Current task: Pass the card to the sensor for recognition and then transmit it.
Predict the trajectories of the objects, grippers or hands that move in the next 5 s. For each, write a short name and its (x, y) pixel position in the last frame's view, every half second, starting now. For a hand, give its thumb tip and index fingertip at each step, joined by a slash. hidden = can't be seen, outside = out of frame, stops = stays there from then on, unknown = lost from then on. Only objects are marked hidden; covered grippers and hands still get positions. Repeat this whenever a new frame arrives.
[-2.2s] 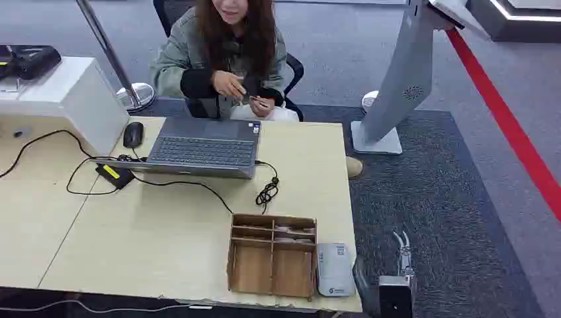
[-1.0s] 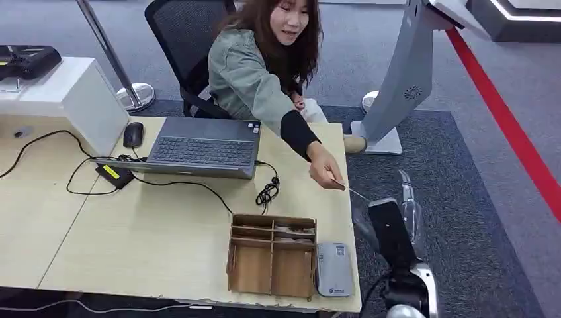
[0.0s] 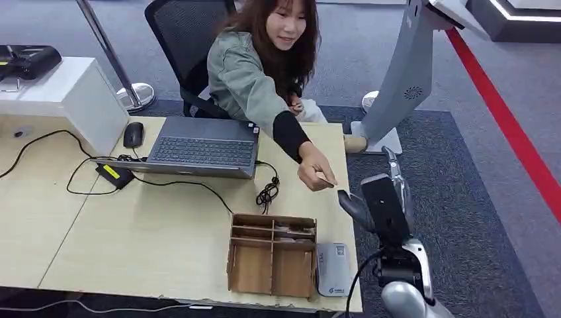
yellow printed card: (333, 185) (330, 179) (330, 182) (340, 202) (365, 239) (369, 269) (352, 279) (370, 270) (383, 220) (394, 161) (369, 159)
robot hand: (340, 191)/(385, 148) (338, 184)/(354, 166) (338, 185)/(341, 177) (348, 204)/(348, 196) (371, 242)/(369, 234) (372, 271)/(368, 264) (355, 281)/(352, 274) (371, 273)/(370, 263) (387, 223)/(387, 213) (401, 164)/(402, 154) (373, 164)/(376, 154)
human hand on the left: (326, 181)/(334, 185) (324, 179)/(331, 181) (320, 169)/(324, 175) (303, 132)/(305, 140) (269, 62)/(274, 63) (243, 19)/(249, 16) (235, 13)/(239, 9) (239, 14)/(243, 11) (284, 70)/(294, 66) (338, 141)/(357, 134) (333, 149)/(350, 148)
human hand on the right: (294, 102)/(291, 108) (287, 105)/(284, 111) (283, 107)/(279, 112) (278, 108)/(273, 114) (270, 109)/(264, 115) (265, 110)/(259, 115) (265, 110)/(259, 115) (265, 110)/(259, 115) (266, 110)/(260, 115) (266, 111)/(261, 115) outside

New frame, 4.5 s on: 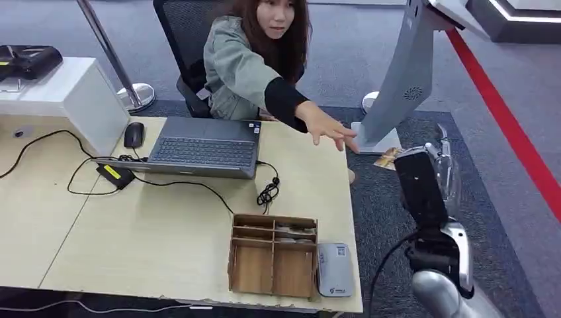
yellow printed card: (394, 161) (369, 159) (336, 138) (286, 112) (272, 113) (269, 113) stops
robot hand: (401, 164)/(402, 154) (373, 164)/(376, 154) (342, 173)/(359, 151) (326, 215)/(366, 160) (322, 254)/(352, 194) (317, 262)/(343, 200) (314, 263)/(342, 200) (314, 256)/(334, 208) (309, 247)/(331, 203) (302, 241)/(329, 194) (296, 238)/(320, 198)
human hand on the left: (338, 141)/(357, 134) (333, 149)/(350, 148) (315, 137)/(332, 137) (275, 110)/(286, 111) (257, 108)/(260, 112) (252, 108)/(254, 112) stops

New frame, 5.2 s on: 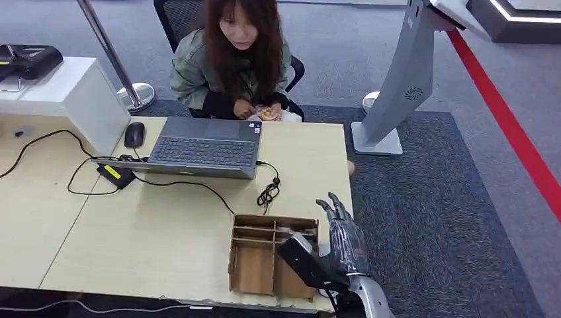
gold and white card: (295, 231) (295, 231) (295, 231) (295, 231) (295, 231) (295, 231) (295, 231) (295, 231) (295, 231) (295, 231) (302, 221)
robot hand: (294, 237)/(316, 201) (292, 237)/(313, 203) (291, 237)/(309, 206) (289, 236)/(306, 208) (288, 235)/(305, 209) (288, 235)/(305, 208) (287, 235)/(303, 208) (289, 235)/(299, 218) (293, 235)/(295, 228) (294, 235)/(296, 227) (301, 221)/(302, 211)

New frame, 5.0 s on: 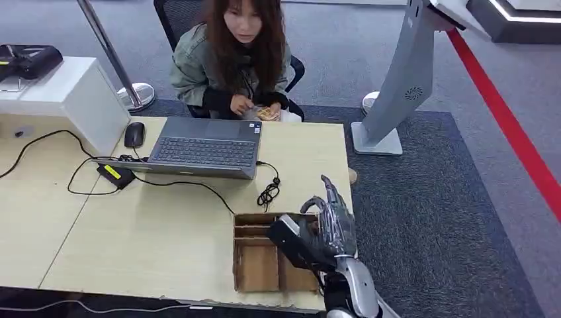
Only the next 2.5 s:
yellow printed card: (266, 113) (266, 113) hidden hidden hidden (285, 96)
gold and white card: (302, 221) (307, 184) (309, 158) (302, 134) (296, 109) (292, 95)
robot hand: (301, 221)/(302, 211) (308, 195)/(305, 186) (314, 177)/(311, 164) (310, 186)/(324, 158) (306, 196)/(337, 151) (303, 202)/(345, 148)
human hand on the left: (250, 105)/(254, 107) (237, 93)/(246, 97) (280, 127)/(298, 139) (279, 114)/(295, 120) (277, 100)/(292, 102) (276, 92)/(290, 91)
human hand on the right: (270, 108)/(262, 116) (270, 108)/(262, 116) (274, 105)/(266, 114) (283, 97)/(274, 108) (291, 89)/(282, 103) (296, 83)/(287, 99)

